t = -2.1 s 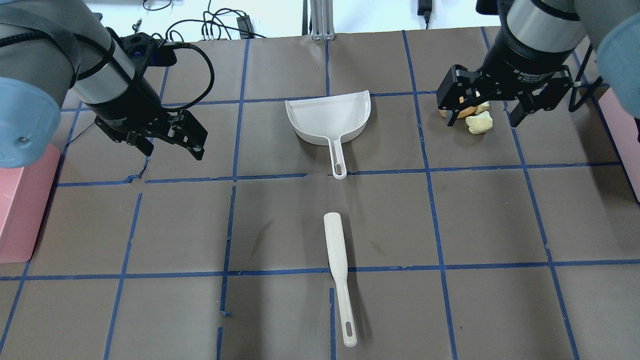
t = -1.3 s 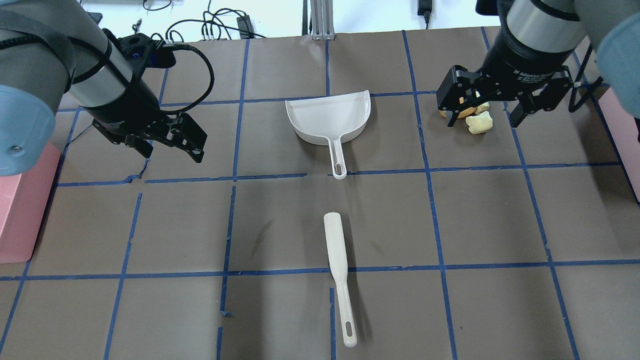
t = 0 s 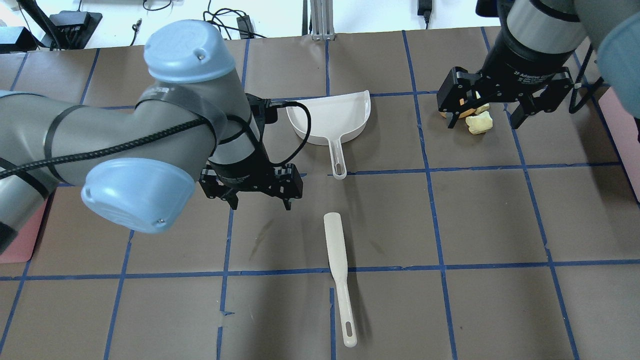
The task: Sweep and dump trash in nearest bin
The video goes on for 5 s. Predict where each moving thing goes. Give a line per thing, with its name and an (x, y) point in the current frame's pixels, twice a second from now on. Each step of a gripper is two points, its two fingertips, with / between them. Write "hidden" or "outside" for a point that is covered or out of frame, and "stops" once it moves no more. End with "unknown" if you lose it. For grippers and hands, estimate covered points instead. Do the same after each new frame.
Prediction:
white hand brush: (340, 275) (340, 275) (340, 275) (340, 275) (340, 275) (340, 275) (340, 275) (340, 273) (341, 268) (327, 260) (305, 253)
robot's left gripper: (238, 206)/(287, 206) (297, 248)/(344, 251) (320, 286)/(367, 289) (325, 311)/(370, 311) (324, 318)/(369, 317) (322, 323)/(366, 321) (328, 326)/(369, 322) (341, 324)/(355, 323) (342, 318)/(355, 317) (330, 317)/(344, 316) (308, 308)/(323, 308)
robot's right gripper: (450, 124)/(508, 125) (450, 124)/(508, 125) (450, 124)/(508, 125) (450, 124)/(508, 125) (450, 124)/(508, 125) (451, 124)/(509, 125) (451, 124)/(509, 125) (451, 124)/(509, 125) (451, 124)/(509, 125) (450, 123)/(508, 123) (439, 117)/(494, 117)

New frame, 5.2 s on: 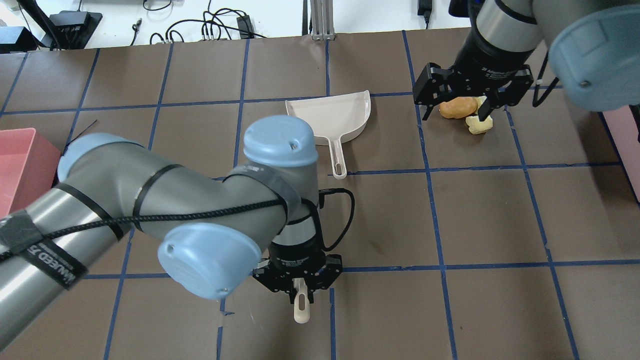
white hand brush: (298, 250) (256, 225) (214, 199) (202, 192) (204, 193) (211, 193) (215, 192) (219, 190) (239, 185) (307, 168) (361, 150)
white dustpan: (330, 122) (330, 122) (330, 122) (330, 122) (330, 122) (329, 121) (347, 106) (374, 85) (447, 81) (524, 81) (544, 88)
robot's left gripper: (294, 300)/(309, 299) (240, 261)/(255, 258) (201, 239)/(215, 235) (195, 235)/(209, 232) (197, 236)/(211, 233) (200, 237)/(213, 234) (208, 236)/(221, 233) (208, 236)/(221, 233) (226, 230)/(239, 227) (304, 214)/(316, 213) (379, 184)/(391, 182)
robot's right gripper: (423, 117)/(475, 118) (367, 128)/(410, 130) (329, 142)/(366, 141) (324, 156)/(360, 155) (317, 163)/(349, 162) (321, 164)/(343, 163) (330, 154)/(343, 153) (381, 118)/(395, 116) (495, 107)/(506, 99) (610, 97)/(613, 86) (629, 81)/(625, 70)

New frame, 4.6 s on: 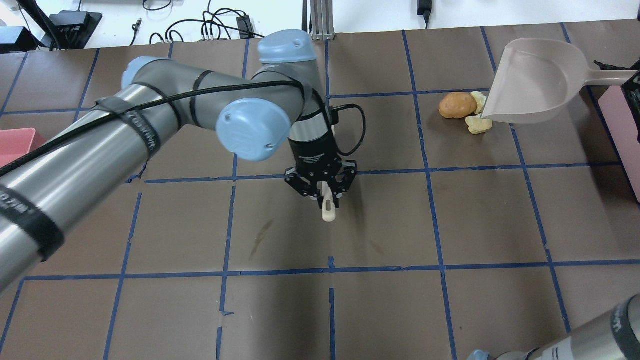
white hand brush: (323, 164) (372, 146) (420, 127) (441, 127) (454, 132) (468, 137) (488, 142) (509, 148) (522, 150) (495, 141) (469, 131)
white dustpan: (542, 81) (545, 90) (548, 100) (544, 105) (539, 108) (534, 111) (531, 112) stops
round brown bun: (458, 105) (458, 105) (459, 105) hidden hidden hidden hidden (485, 99) stops
pale bread chunk: (479, 102) (479, 102) (479, 102) (482, 101) (487, 100) (490, 99) hidden hidden (508, 89) stops
bread chunk with orange crust: (479, 123) (479, 123) (479, 123) hidden hidden hidden hidden hidden hidden hidden (514, 138)
robot's left gripper: (323, 207)/(336, 206) (391, 179)/(403, 177) (427, 165)/(438, 162) (442, 161)/(453, 158) (455, 174)/(466, 171) (469, 177)/(480, 174) (488, 182)/(501, 181) (486, 192)/(497, 195) (501, 192)/(514, 196) (486, 173)/(499, 172) (468, 169)/(480, 166)
robot's right gripper: (623, 90)/(625, 79) (627, 84)/(622, 74) (622, 92)/(618, 82) (604, 98)/(600, 89) (600, 100)/(595, 90) (600, 100)/(595, 91) (599, 100)/(594, 91) (596, 100)/(591, 90) stops

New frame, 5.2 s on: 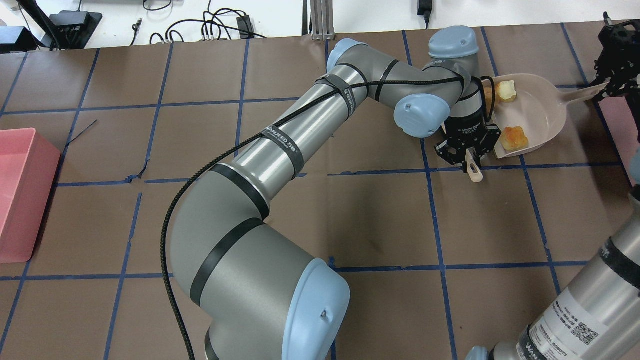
white hand brush: (460, 128) (470, 137) (482, 146) (485, 145) (472, 135) (468, 127) (475, 126) (480, 133) (484, 129) (488, 124) (439, 120)
robot's left gripper: (465, 170)/(476, 167) (469, 180)/(480, 177) (486, 192)/(498, 189) (488, 192)/(500, 189) (477, 180)/(489, 176) (473, 171)/(484, 167) (481, 168)/(493, 164) (485, 176)/(496, 173) (491, 180)/(504, 180) (495, 184)/(507, 186) (434, 142)/(447, 140)

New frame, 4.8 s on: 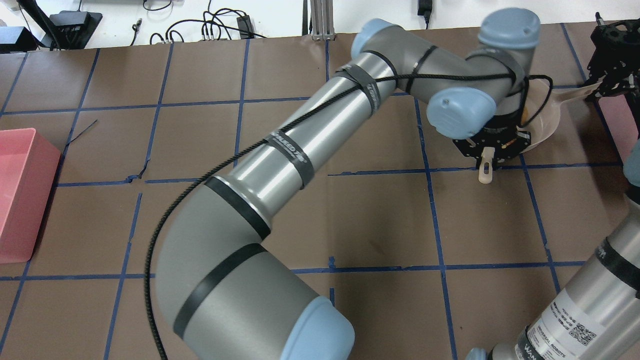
white hand brush: (490, 122) (386, 118) (315, 167) (314, 226) (323, 249) (329, 256) (336, 264) (334, 272) (329, 281) (328, 286) (336, 287)
white dustpan: (524, 112) (525, 105) (563, 85) hidden hidden hidden hidden hidden hidden hidden hidden
round brown bun: hidden (511, 99) (548, 82) hidden hidden hidden hidden hidden hidden hidden hidden
pale bread chunk: hidden (506, 78) (545, 59) hidden hidden hidden hidden hidden hidden hidden hidden
bread chunk with orange crust: hidden (511, 128) (542, 112) hidden hidden hidden hidden hidden hidden hidden hidden
robot's left gripper: (476, 166)/(489, 167) (384, 139)/(397, 136) (317, 213)/(330, 210) (318, 280)/(330, 277) (334, 304)/(347, 300) (339, 302)/(352, 299) (339, 314)/(353, 312) (332, 319)/(345, 318) (323, 331)/(336, 330) (321, 337)/(335, 336) (322, 337)/(335, 336)
robot's right gripper: (585, 102)/(580, 92) (584, 101)/(580, 91) (631, 95)/(629, 84) outside outside outside outside outside outside outside outside

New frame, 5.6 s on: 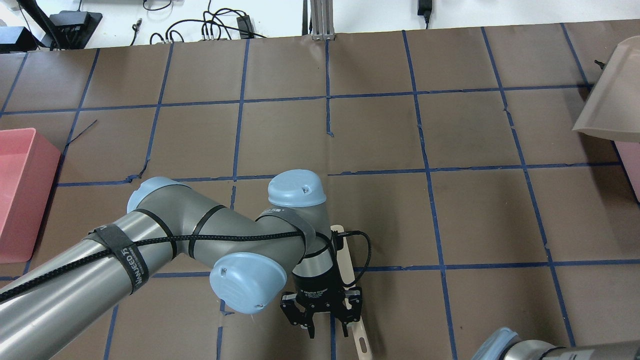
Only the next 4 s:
white dustpan: (630, 94) (575, 92) (523, 85) (471, 77) (400, 84) (348, 104) (328, 124) stops
robot's left gripper: (314, 335)/(344, 333) (307, 307)/(353, 305) (258, 231)/(307, 231) (146, 167)/(197, 166) (94, 157)/(147, 160) (95, 158)/(147, 162) (96, 158)/(148, 163) (107, 158)/(158, 163) (136, 144)/(184, 148)
robot's right gripper: outside outside (587, 111)/(598, 105) (512, 108)/(526, 104) (419, 110)/(433, 109) (350, 139)/(363, 137) (328, 159)/(341, 157) (331, 155)/(344, 153) (330, 152)/(343, 151)

